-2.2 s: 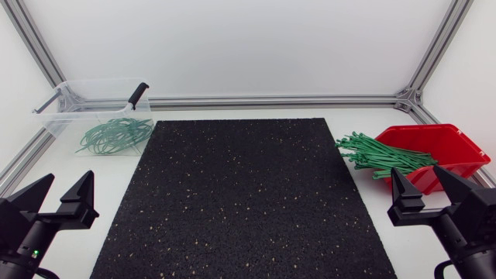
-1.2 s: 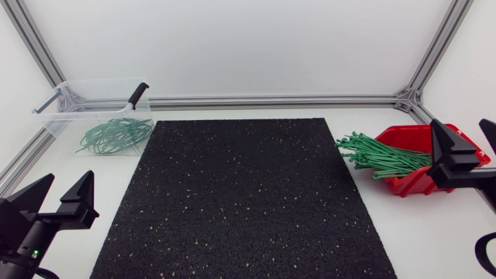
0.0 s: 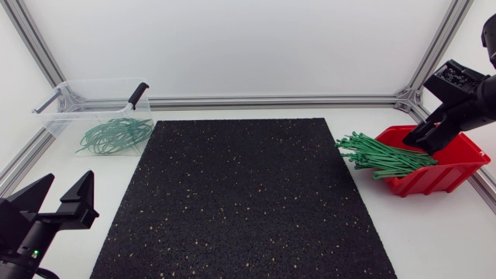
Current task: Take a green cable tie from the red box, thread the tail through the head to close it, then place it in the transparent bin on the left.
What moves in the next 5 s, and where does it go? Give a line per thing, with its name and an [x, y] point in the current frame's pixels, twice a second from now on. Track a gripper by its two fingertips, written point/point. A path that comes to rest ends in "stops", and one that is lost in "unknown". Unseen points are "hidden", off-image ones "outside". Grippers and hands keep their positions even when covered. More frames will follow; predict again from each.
green cable tie: [404, 171] [404, 171] [404, 171] [404, 171] [404, 171] [404, 171] [406, 169] [406, 152] [399, 136] [378, 138] [344, 142]
left gripper: [53, 174]/[91, 170] [53, 174]/[91, 170] [53, 174]/[91, 170] [53, 174]/[92, 171] [54, 174]/[94, 171] [54, 174]/[94, 171] [54, 174]/[94, 171] [52, 173]/[91, 170] [47, 166]/[84, 163] [67, 147]/[98, 149] [122, 128]/[145, 140]
right gripper: [403, 141]/[419, 126] [402, 173]/[410, 149] [398, 187]/[398, 164] [391, 188]/[391, 167] [385, 187]/[385, 168] [377, 183]/[378, 173] [383, 177]/[383, 173] [381, 146]/[382, 144] [371, 109]/[372, 107] [347, 95]/[348, 92] [315, 97]/[316, 94]

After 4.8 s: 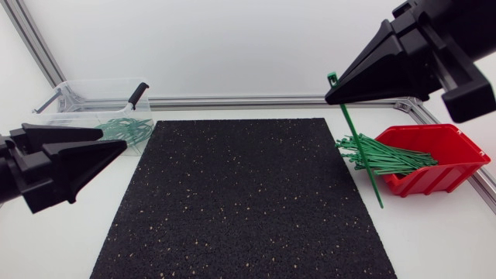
green cable tie: [357, 142] [325, 142] [293, 142] [267, 139] [257, 142] [257, 139] [257, 139] [257, 139] [248, 139] [241, 137] [242, 137]
left gripper: [102, 133]/[126, 144] [152, 121]/[172, 133] [201, 108]/[218, 121] [239, 92]/[253, 105] [248, 90]/[258, 99] [256, 95]/[261, 99] [257, 95]/[260, 97] [256, 91]/[258, 94] [249, 89]/[251, 91] [239, 86]/[241, 88] [240, 85]/[242, 87]
right gripper: [325, 99]/[327, 96] [299, 93]/[300, 90] [272, 87]/[273, 84] [250, 81]/[251, 78] [240, 82]/[242, 79] [241, 76]/[243, 74] [242, 78]/[243, 75] [242, 81]/[243, 78] [244, 79]/[245, 75] [246, 99]/[250, 91] [235, 108]/[239, 102]

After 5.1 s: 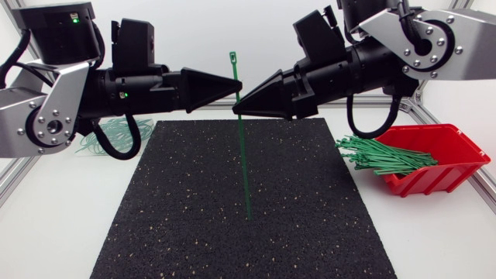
green cable tie: [242, 137] [242, 139] [240, 142] [240, 146] [241, 147] [241, 145] [242, 143] [241, 150] [241, 150] [239, 155] [236, 160]
left gripper: [240, 84]/[242, 87] [240, 84]/[242, 87] [238, 80]/[241, 83] [235, 76]/[238, 78] [234, 75]/[237, 78] [234, 76]/[237, 78] [234, 76]/[236, 78] [235, 77]/[237, 79] [236, 78]/[237, 80] [238, 85]/[239, 87] [239, 93]/[241, 95]
right gripper: [233, 110]/[237, 104] [235, 110]/[236, 107] [232, 112]/[234, 109] [231, 116]/[232, 113] [232, 117]/[233, 114] [233, 115]/[234, 113] [233, 114]/[235, 112] [232, 119]/[233, 117] [232, 119]/[233, 117] [244, 134]/[249, 125] [257, 149]/[264, 133]

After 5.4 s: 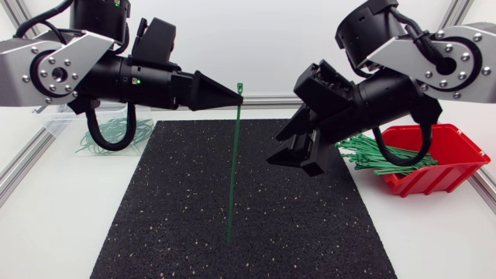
green cable tie: [234, 164] [234, 170] [230, 170] [226, 166] [225, 172] [223, 168] [224, 167] [224, 176] [222, 173] [217, 171] [215, 176]
left gripper: [241, 99]/[243, 101] [245, 109]/[246, 111] [245, 113]/[247, 115] [244, 113]/[245, 115] [245, 119]/[246, 121] [243, 117]/[245, 119] [241, 116]/[243, 118] [239, 117]/[240, 120] [234, 116]/[236, 118] stops
right gripper: [267, 160]/[277, 139] [269, 179]/[278, 150] [263, 191]/[271, 159] [247, 201]/[251, 167] [233, 208]/[237, 176] [219, 207]/[226, 178] [214, 209]/[220, 188] [211, 212]/[216, 195] [208, 210]/[213, 194] [196, 207]/[201, 191] [195, 215]/[202, 196]

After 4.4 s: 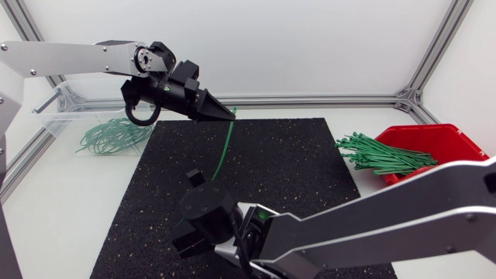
green cable tie: [218, 170] [215, 175] [213, 177] [214, 179] [211, 185] [209, 187] [207, 189] [206, 190] [205, 190] [205, 188] [202, 192]
left gripper: [233, 117]/[235, 119] [231, 117]/[233, 119] [231, 118]/[233, 119] [231, 118]/[233, 119] [227, 128]/[229, 130] [226, 132]/[228, 133] stops
right gripper: [195, 206]/[201, 191] [197, 212]/[204, 193] [188, 227]/[196, 207] [192, 234]/[200, 213] [201, 227]/[208, 206] [197, 222]/[204, 201] [193, 229]/[200, 208] [188, 235]/[194, 217] [184, 238]/[190, 223] [184, 236]/[188, 226] [181, 233]/[183, 229]

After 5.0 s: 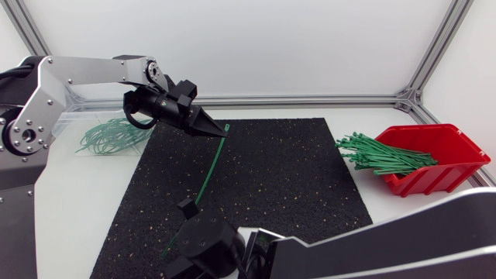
left gripper: [226, 135]/[227, 136] [227, 135]/[229, 136] [225, 133]/[227, 135] [225, 131]/[226, 132] [224, 128]/[225, 130] [222, 126]/[224, 127] [224, 126]/[225, 128] [226, 128]/[228, 129] [225, 126]/[227, 128] [223, 124]/[225, 125] [221, 121]/[223, 123]
right gripper: [181, 233]/[183, 229] [181, 231]/[184, 226] [196, 219]/[201, 209] [198, 218]/[204, 204] [193, 215]/[198, 200] [200, 192]/[208, 183] [210, 182]/[222, 178] [196, 189]/[209, 187] [191, 200]/[204, 196] [189, 210]/[202, 205] [188, 220]/[200, 214]

